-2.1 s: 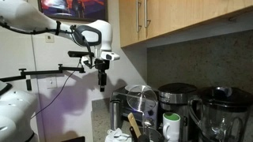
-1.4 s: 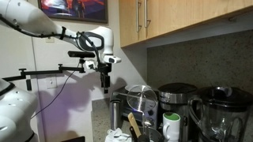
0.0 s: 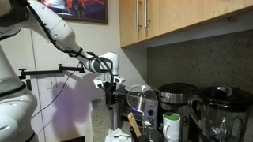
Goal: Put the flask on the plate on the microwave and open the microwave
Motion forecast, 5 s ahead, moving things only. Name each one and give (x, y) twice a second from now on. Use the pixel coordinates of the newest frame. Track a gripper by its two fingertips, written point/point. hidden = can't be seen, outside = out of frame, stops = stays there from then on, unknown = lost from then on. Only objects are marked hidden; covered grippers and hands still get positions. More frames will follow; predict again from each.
stainless steel flask: (115, 115) (115, 115) (115, 115) (115, 115) (116, 115) (116, 114) (116, 105) (118, 89) (121, 74) (130, 70) (132, 71)
gripper: (111, 110)/(108, 104) (114, 102)/(111, 97) (118, 106)/(114, 101) (120, 110)/(116, 106) (118, 113)/(117, 110) (118, 110)/(118, 109) (115, 106)/(114, 106) (110, 81)/(110, 81) (121, 67)/(121, 67) (132, 63)/(131, 63) (132, 66)/(132, 66)

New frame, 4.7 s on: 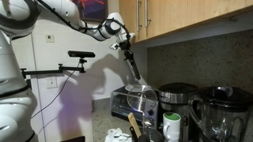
stainless steel flask: (132, 70) (132, 72) (132, 78) stops
gripper: (133, 65)/(132, 65) (132, 68)/(131, 67) (132, 75)/(132, 75) (133, 75)/(133, 75) (132, 77)/(130, 76) (132, 76)/(129, 73) (134, 73)/(130, 72) (134, 73)/(130, 71) (133, 72)/(129, 71) (130, 69)/(126, 68) (131, 60)/(127, 61)

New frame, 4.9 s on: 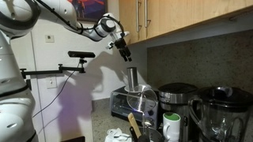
glass oven door with black handle: (126, 106) (126, 106) (126, 106) (126, 106) (126, 106) (126, 106) (126, 106) (126, 107) (124, 109) (119, 117) (118, 125)
gripper: (131, 61)/(127, 61) (129, 57)/(125, 58) (123, 61)/(121, 62) (122, 84)/(120, 82) (120, 96)/(119, 93) (124, 98)/(122, 94) (125, 103)/(122, 98) (124, 104)/(123, 99) (119, 104)/(118, 99) (111, 112)/(112, 106) (103, 115)/(105, 109)

